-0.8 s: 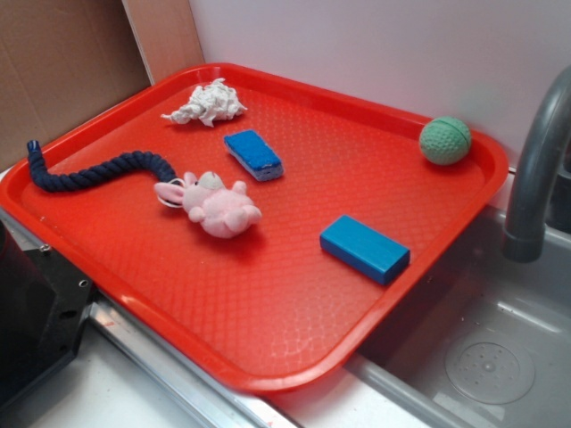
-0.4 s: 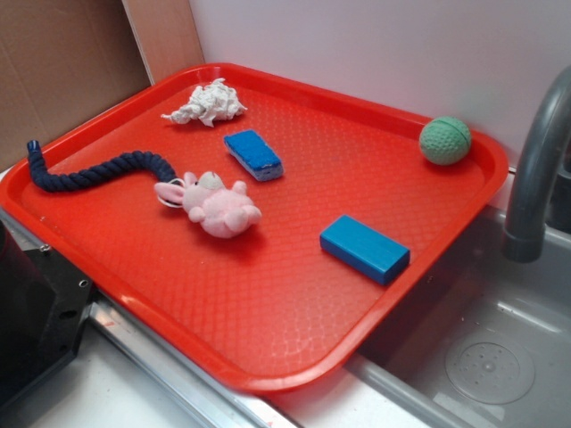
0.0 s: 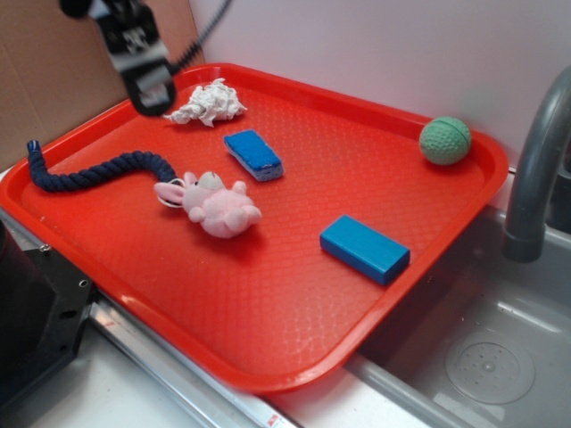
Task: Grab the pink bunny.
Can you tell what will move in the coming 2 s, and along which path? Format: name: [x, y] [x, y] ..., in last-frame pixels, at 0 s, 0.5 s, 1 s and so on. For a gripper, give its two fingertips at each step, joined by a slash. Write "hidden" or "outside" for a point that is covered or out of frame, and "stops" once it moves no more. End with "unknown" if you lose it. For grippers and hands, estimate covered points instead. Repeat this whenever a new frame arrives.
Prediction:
pink plush bunny: [214, 205] [216, 205] [234, 199] [170, 151] [132, 122]
blue sponge: [253, 155] [253, 155] [253, 155] [253, 145] [253, 139]
robot's right gripper: [135, 53]/[159, 92] [228, 161]/[204, 213] [249, 189]/[212, 238] [223, 200]/[206, 232] [91, 82]/[95, 98]

